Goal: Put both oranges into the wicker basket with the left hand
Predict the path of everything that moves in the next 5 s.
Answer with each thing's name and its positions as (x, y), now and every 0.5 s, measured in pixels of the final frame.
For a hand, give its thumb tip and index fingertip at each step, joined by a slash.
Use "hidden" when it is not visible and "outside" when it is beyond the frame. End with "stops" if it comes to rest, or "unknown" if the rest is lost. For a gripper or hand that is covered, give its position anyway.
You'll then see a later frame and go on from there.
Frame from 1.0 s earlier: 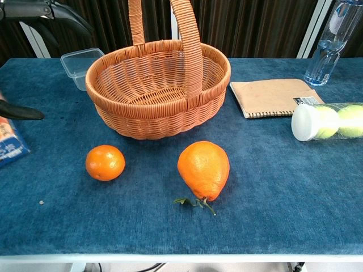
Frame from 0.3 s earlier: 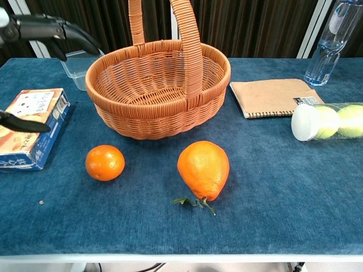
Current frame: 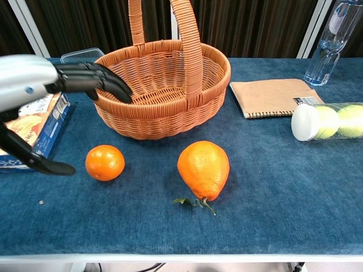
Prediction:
large orange with leafy stem: (204, 169) (204, 169) (204, 169) (203, 170) (193, 169) (126, 106) (124, 61) (152, 55) (175, 67) (184, 89) (184, 90)
left robot hand: (74, 171)/(130, 101) (138, 195)/(198, 126) (189, 203)/(244, 145) (185, 199)/(234, 161) (187, 192)/(221, 161) (122, 132)/(157, 92) (126, 79)/(148, 49) (155, 68)/(171, 41) (176, 75)/(190, 44) (171, 82)/(190, 37) (116, 78)/(143, 20)

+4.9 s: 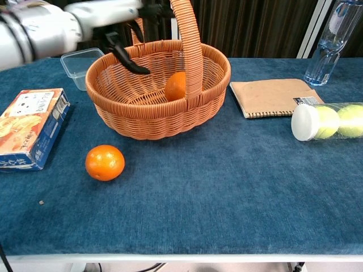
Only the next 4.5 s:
small round orange: (105, 163) (105, 163) (105, 163) (105, 163) (105, 163) (97, 159) (89, 96) (119, 54) (147, 88) (142, 89)
left robot hand: (149, 72)/(175, 14) (26, 96)/(52, 37) (48, 168)/(67, 141) (82, 173)/(107, 140) (95, 182)/(123, 147) (93, 177)/(113, 145) (87, 112)/(105, 81) (119, 65)/(134, 37) (144, 75)/(165, 29) (100, 68)/(125, 9)

